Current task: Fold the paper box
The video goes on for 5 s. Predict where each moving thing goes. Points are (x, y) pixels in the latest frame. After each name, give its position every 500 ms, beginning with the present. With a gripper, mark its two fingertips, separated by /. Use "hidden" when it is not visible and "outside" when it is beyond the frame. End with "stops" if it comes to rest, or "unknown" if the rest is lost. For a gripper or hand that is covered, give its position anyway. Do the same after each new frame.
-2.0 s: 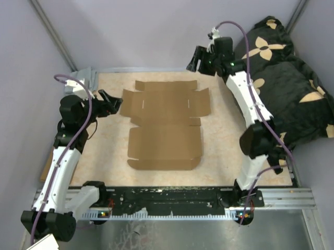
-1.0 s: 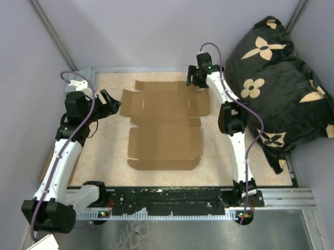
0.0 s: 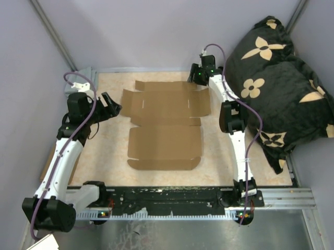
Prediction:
brown cardboard box blank: (165, 125) (165, 126) (169, 139) (175, 146) (175, 145) (174, 148) (174, 151) (173, 154) stops
robot's left gripper: (108, 111)/(120, 106) (109, 111)/(120, 106) (113, 111)/(124, 107) (123, 104)/(134, 99) (132, 99)/(143, 96) (131, 111)/(141, 109) (132, 110)/(140, 108) (136, 108)/(141, 107) (141, 105)/(146, 104) (149, 104)/(154, 103) (152, 109)/(156, 107)
robot's right gripper: (189, 82)/(197, 83) (190, 84)/(190, 85) (194, 93)/(194, 93) (193, 92)/(194, 92) (189, 94)/(189, 94) (189, 98)/(189, 98) (191, 100)/(191, 100) (193, 104)/(193, 104) (190, 107)/(194, 107) (183, 104)/(190, 105) (179, 108)/(186, 108)

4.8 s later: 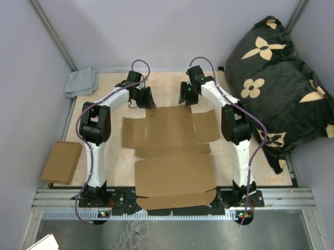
brown cardboard box blank: (173, 155) (173, 153) (173, 151) (173, 151) (173, 151) (173, 151) (172, 151) (173, 137) (171, 131) (167, 134) (167, 134)
robot's left gripper: (151, 108)/(155, 107) (154, 104)/(158, 103) (144, 98)/(151, 96) (133, 128)/(142, 127) (132, 145)/(141, 143) (134, 152)/(142, 149) (141, 146)/(142, 146) (143, 127)/(143, 127) (145, 123)/(145, 123) (140, 126)/(140, 126) (140, 127)/(140, 127)
robot's right gripper: (179, 104)/(186, 105) (177, 106)/(184, 107) (181, 104)/(191, 105) (196, 123)/(209, 123) (198, 133)/(211, 134) (197, 135)/(210, 137) (196, 135)/(210, 137) (198, 126)/(210, 130) (197, 130)/(210, 134) (197, 123)/(211, 125) (192, 125)/(205, 127)

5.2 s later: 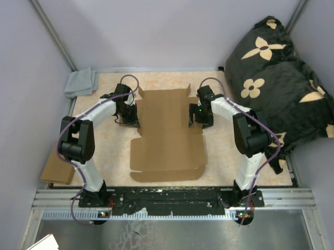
robot's left gripper: (140, 127)/(140, 127) (139, 127)/(139, 127) (139, 127)/(139, 127) (142, 128)/(142, 128) (143, 128)/(143, 128) (143, 128)/(143, 128) (143, 128)/(143, 128) (143, 127)/(144, 127) (145, 127)/(149, 126) (149, 127)/(154, 125) (153, 128)/(159, 126)
robot's right gripper: (190, 126)/(202, 127) (187, 125)/(200, 126) (183, 120)/(195, 122) (169, 127)/(181, 128) (184, 119)/(196, 121) (196, 129)/(208, 130) (197, 131)/(205, 132) (190, 123)/(198, 124) (185, 124)/(193, 125) (182, 128)/(191, 128) (181, 128)/(191, 128)

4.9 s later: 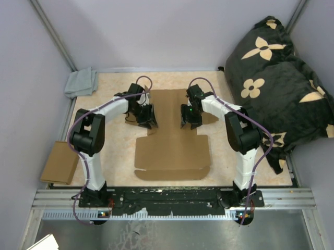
robot's left gripper: (152, 128)/(158, 126) (156, 130)/(157, 129) (154, 130)/(158, 129) (146, 94)/(152, 92) (141, 88)/(147, 86) (143, 89)/(148, 87) (147, 90)/(147, 90) (146, 86)/(146, 86) (149, 78)/(149, 78) (150, 79)/(150, 79) (137, 74)/(147, 76)
robot's right gripper: (181, 128)/(191, 128) (181, 128)/(190, 128) (181, 127)/(191, 128) (184, 104)/(195, 104) (193, 100)/(204, 101) (194, 99)/(205, 101) (198, 95)/(209, 97) (202, 85)/(214, 87) (203, 91)/(212, 92) (207, 94)/(207, 94) (201, 93)/(201, 93)

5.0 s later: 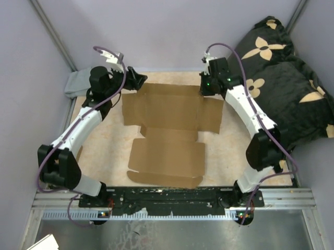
brown cardboard box blank: (170, 132) (169, 128) (169, 135) (169, 135) (169, 135) (169, 136) (168, 136) (168, 136) (171, 138) (175, 145) (178, 150)
robot's left gripper: (136, 74)/(147, 76) (144, 79)/(152, 79) (155, 95)/(163, 95) (153, 99)/(164, 101) (154, 100)/(163, 102) (155, 102)/(164, 105) (156, 103)/(164, 106) (156, 103)/(164, 106) (156, 101)/(164, 104) (156, 106)/(164, 109) (160, 109)/(160, 109)
robot's right gripper: (201, 92)/(201, 92) (197, 92)/(197, 92) (191, 93)/(192, 93) (191, 99)/(193, 98) (191, 102)/(194, 101) (189, 92)/(194, 90) (199, 87)/(205, 86) (208, 91)/(212, 91) (202, 96)/(206, 96) (199, 101)/(203, 101) (199, 103)/(202, 103)

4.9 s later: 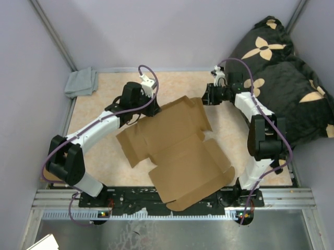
brown cardboard box blank: (177, 151) (185, 144) (176, 131) (176, 137) (176, 138) (175, 138) (175, 139) (175, 139) (177, 140) (177, 140) (179, 140)
robot's left gripper: (160, 110)/(161, 110) (157, 107)/(157, 107) (156, 100)/(156, 100) (157, 105)/(157, 105) (159, 105)/(159, 105) (160, 104)/(160, 104) (161, 106)/(161, 106) (163, 110)/(163, 110) (166, 112)/(166, 112) stops
robot's right gripper: (199, 103)/(202, 103) (199, 105)/(202, 105) (196, 104)/(200, 103) (209, 90)/(212, 89) (205, 84)/(207, 84) (197, 93)/(198, 91) (196, 106)/(197, 104) (193, 110)/(195, 108) (192, 109)/(194, 106) (186, 111)/(189, 108) (185, 107)/(187, 106)

